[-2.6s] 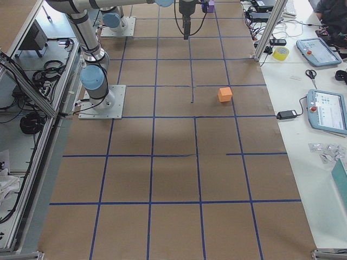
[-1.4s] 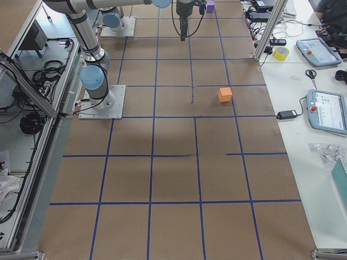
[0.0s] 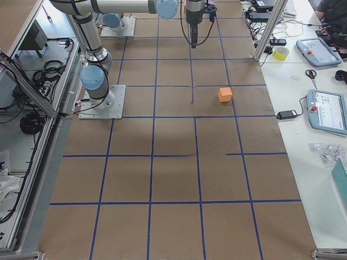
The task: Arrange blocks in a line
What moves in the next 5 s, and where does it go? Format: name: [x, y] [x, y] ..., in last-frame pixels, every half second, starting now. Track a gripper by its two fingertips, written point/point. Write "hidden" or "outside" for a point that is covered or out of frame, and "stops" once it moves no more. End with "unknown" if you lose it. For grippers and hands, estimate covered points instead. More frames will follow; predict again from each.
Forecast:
orange block: [225, 95] [225, 95] [225, 95] [225, 95] [225, 95] [225, 95] [226, 94] [228, 91] [231, 87] [225, 70] [219, 56]
robot's right gripper: [193, 37]/[193, 48] [198, 47]/[199, 58] [212, 63]/[214, 74] [218, 75]/[220, 86] [222, 85]/[225, 96] [223, 87]/[227, 98] [223, 88]/[226, 99] [223, 91]/[226, 98] [229, 82]/[232, 89] [224, 61]/[225, 67] [218, 54]/[218, 60]

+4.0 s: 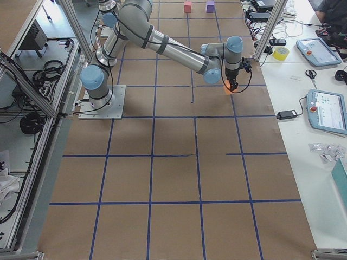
orange block: [231, 88] [225, 71] [219, 56] [215, 55] [212, 54] [208, 53] stops
robot's left gripper: outside outside outside outside outside outside outside outside [194, 2]/[194, 8] [203, 26]/[203, 32] [207, 39]/[208, 46]
robot's right gripper: [229, 83]/[232, 90] [224, 62]/[226, 68] [218, 54]/[219, 60] [211, 52]/[211, 57] [209, 50]/[209, 55] [209, 48]/[208, 56] [209, 37]/[208, 47] [207, 35]/[210, 45] [207, 46]/[212, 55] [210, 54]/[216, 64] [210, 56]/[217, 66]

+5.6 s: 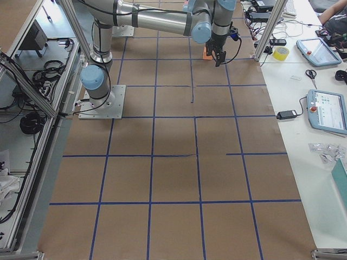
robot's left gripper: [208, 48]/[208, 55] [207, 52]/[207, 57] [213, 34]/[213, 39] [212, 12]/[213, 16] [207, 3]/[208, 6] outside/[203, 2] [199, 1]/[200, 4] [199, 4]/[200, 7] [198, 7]/[199, 10] stops

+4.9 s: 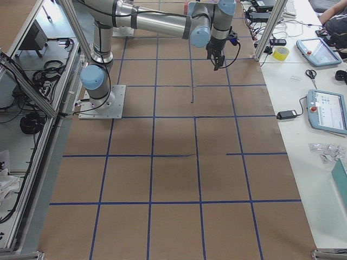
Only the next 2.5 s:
robot's left gripper: [197, 7]/[197, 11] outside/[195, 2] outside outside outside outside
robot's right gripper: [209, 60]/[215, 70] [209, 60]/[215, 70] [207, 55]/[213, 66] [198, 35]/[200, 45] [193, 27]/[195, 37] [191, 28]/[194, 38]

